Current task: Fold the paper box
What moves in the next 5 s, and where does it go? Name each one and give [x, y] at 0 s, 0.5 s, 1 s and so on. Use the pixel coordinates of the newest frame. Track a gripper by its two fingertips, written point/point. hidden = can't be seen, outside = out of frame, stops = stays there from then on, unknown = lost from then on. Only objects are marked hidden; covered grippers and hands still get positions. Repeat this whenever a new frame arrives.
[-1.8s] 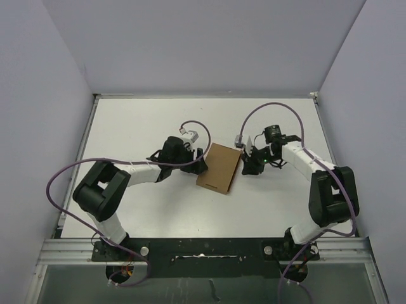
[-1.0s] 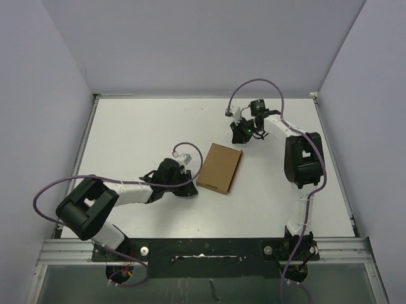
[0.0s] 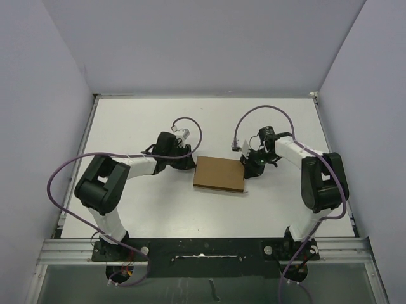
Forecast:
robot's left gripper: [189, 164]/[195, 166] [180, 156]/[191, 161] [197, 184]/[201, 207] [206, 180]/[207, 198] [208, 183]/[208, 196] [209, 184]/[209, 194] stops
robot's right gripper: [245, 177]/[245, 176] [248, 173]/[248, 172] [247, 191]/[244, 180] [247, 195]/[243, 186] [245, 198]/[241, 191] [245, 202]/[241, 195] stops

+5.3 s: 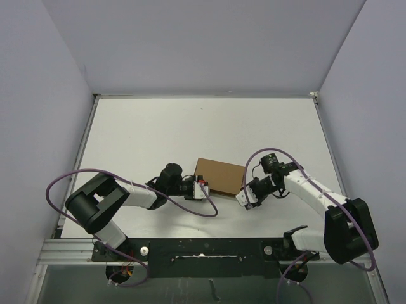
brown cardboard box: [219, 177] [219, 177] [218, 177] [218, 177] [216, 177] [215, 177] [211, 177] [210, 174] stops
robot's left gripper: [208, 184]/[208, 193] [208, 184]/[207, 193] [207, 184]/[207, 192] [207, 184]/[207, 192] [206, 183]/[206, 191] [205, 183]/[205, 191] [199, 186]/[201, 198] [187, 174]/[196, 182] [178, 194]/[191, 186] [187, 184]/[197, 172] [189, 180]/[195, 174]
robot's right gripper: [245, 199]/[242, 194] [245, 201]/[242, 197] [241, 200]/[240, 198] [238, 201]/[237, 200] [235, 202]/[234, 201] [231, 205]/[231, 204] [230, 203]/[229, 202] [227, 200]/[226, 199] stops

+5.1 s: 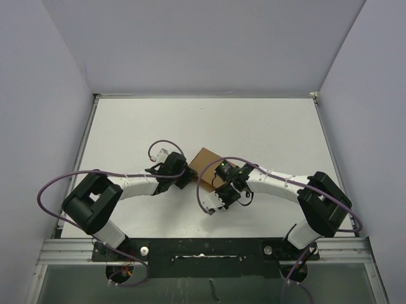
robot's left gripper: [190, 179]/[195, 173] [190, 175]/[195, 170] [190, 173]/[195, 169] [190, 172]/[195, 169] [191, 172]/[195, 168] [191, 172]/[196, 168] [192, 171]/[196, 168] [192, 171]/[196, 168] [192, 171]/[196, 168] [187, 176]/[196, 169] [182, 181]/[193, 175]
robot's right gripper: [225, 200]/[224, 199] [222, 199]/[221, 197] [219, 198]/[218, 197] [216, 200]/[215, 199] [214, 200]/[213, 199] [213, 201]/[212, 200] [212, 201]/[211, 201] [213, 201]/[212, 200] [218, 201]/[215, 198] [229, 180]/[227, 168] [243, 165]/[248, 161]

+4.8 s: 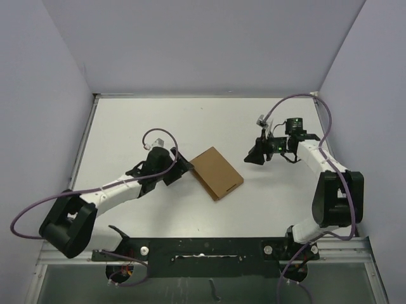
robot's left gripper: [181, 176]/[193, 167] [194, 199]/[197, 199] [204, 200]/[206, 199] [211, 195]/[213, 195] [207, 197]/[210, 195] [180, 184]/[184, 182] [184, 173]/[186, 172] [188, 168]/[191, 167] [187, 170]/[190, 169] [181, 176]/[183, 175] [187, 169]/[189, 169]
robot's right gripper: [244, 160]/[248, 154] [239, 170]/[243, 168] [236, 173]/[240, 171] [235, 174]/[237, 173] [234, 174]/[238, 172] [232, 160]/[236, 157] [219, 156]/[223, 155] [217, 160]/[219, 159] [218, 162]/[221, 160] [217, 164]/[221, 162] [217, 166]/[220, 163]

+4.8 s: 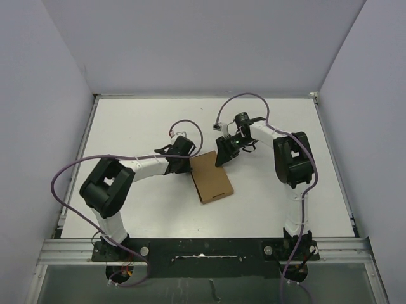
robot's left gripper: [186, 169]/[188, 169] [182, 173]/[186, 173] [179, 177]/[188, 177] [183, 182]/[197, 182] [190, 190]/[203, 187] [195, 189]/[208, 183] [197, 195]/[207, 190] [205, 193]/[209, 190] [203, 193]/[210, 190] [178, 169]/[190, 164] [185, 167]/[196, 162]
robot's right gripper: [216, 166]/[219, 163] [219, 163]/[226, 158] [235, 155]/[239, 145] [250, 161]/[254, 146] [241, 172]/[241, 158] [240, 175]/[240, 171] [237, 180]/[237, 178] [235, 182]/[234, 180] [236, 181]/[235, 179] [235, 175]/[235, 172] [227, 164]/[227, 163]

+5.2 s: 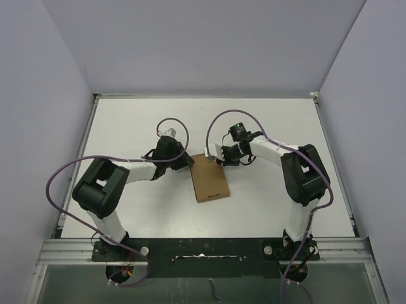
brown cardboard box: [209, 177] [210, 179] [210, 179] [210, 179] [211, 179] [213, 178] [215, 177] [219, 174] [229, 167] [230, 167] [234, 166]
robot's left gripper: [190, 163]/[193, 161] [183, 165]/[196, 161] [172, 182]/[188, 178] [177, 181]/[192, 177] [178, 181]/[193, 177] [179, 180]/[193, 177] [182, 181]/[191, 178] [188, 181]/[194, 179] [205, 176]/[211, 175] [216, 169]/[222, 169] [223, 160]/[230, 160]
robot's right gripper: [222, 165]/[222, 164] [230, 166]/[230, 156] [227, 168]/[231, 163] [222, 172]/[225, 171] [224, 174]/[226, 174] [227, 173]/[228, 173] [229, 172]/[230, 172] [231, 172]/[232, 172] [233, 173]/[233, 173] [240, 165]/[242, 165] [242, 159]/[244, 158]

